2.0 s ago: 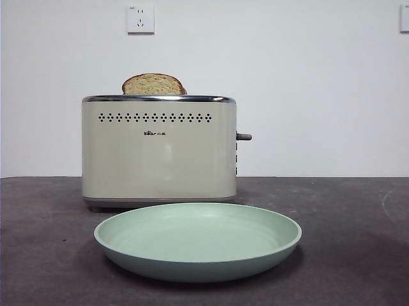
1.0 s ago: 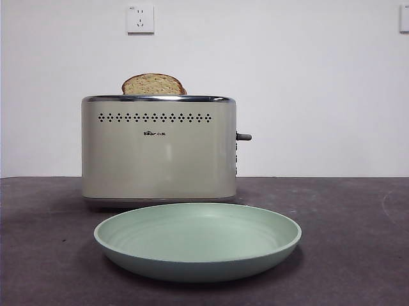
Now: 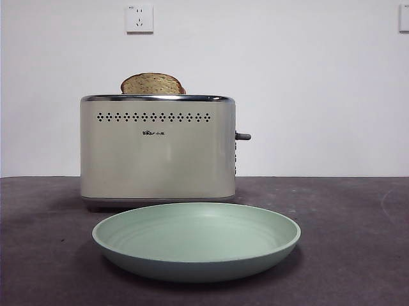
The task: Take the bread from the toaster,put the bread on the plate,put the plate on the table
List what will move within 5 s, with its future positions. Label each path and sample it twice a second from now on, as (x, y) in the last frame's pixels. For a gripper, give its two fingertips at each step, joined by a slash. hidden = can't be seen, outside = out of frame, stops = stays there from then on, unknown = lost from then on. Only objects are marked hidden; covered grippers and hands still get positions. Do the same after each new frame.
slice of bread: (154, 110) (154, 110) (154, 110) (154, 111) (150, 94) (145, 18) hidden hidden hidden hidden hidden
left gripper: outside (151, 34)/(131, 44) (159, 81)/(140, 81) (160, 88)/(153, 87) (150, 69)/(144, 68) outside outside outside outside outside outside
right gripper: outside outside outside outside outside (330, 1)/(359, 32) (298, 73)/(331, 98) (276, 160)/(310, 179) (266, 203)/(301, 220) (259, 209)/(292, 222) (261, 217)/(286, 224)

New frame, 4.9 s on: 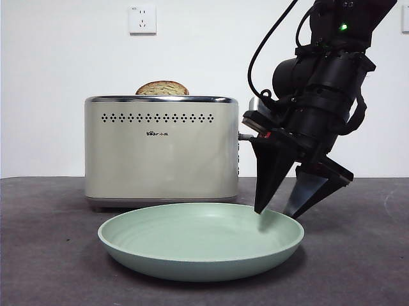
slice of bread: hidden hidden hidden hidden (255, 22) (277, 53) (296, 76) (308, 135) (284, 210) (278, 231) (278, 231)
pale green plate: (198, 242) (203, 242) (206, 193) (241, 116) (265, 72) (273, 69) (291, 83) (302, 139) (278, 214) (273, 236) (273, 236)
left gripper: outside outside outside outside (249, 0)/(243, 6) (255, 39)/(237, 45) (243, 10)/(222, 22) outside outside outside outside
right gripper: (258, 213)/(288, 223) (272, 230)/(279, 227) (274, 178)/(281, 176) (307, 109)/(315, 109) (337, 65)/(344, 66) (340, 61)/(348, 62) (352, 69)/(360, 69) (361, 124)/(368, 124) (336, 198)/(346, 197) (320, 207)/(353, 212) (307, 81)/(355, 105)

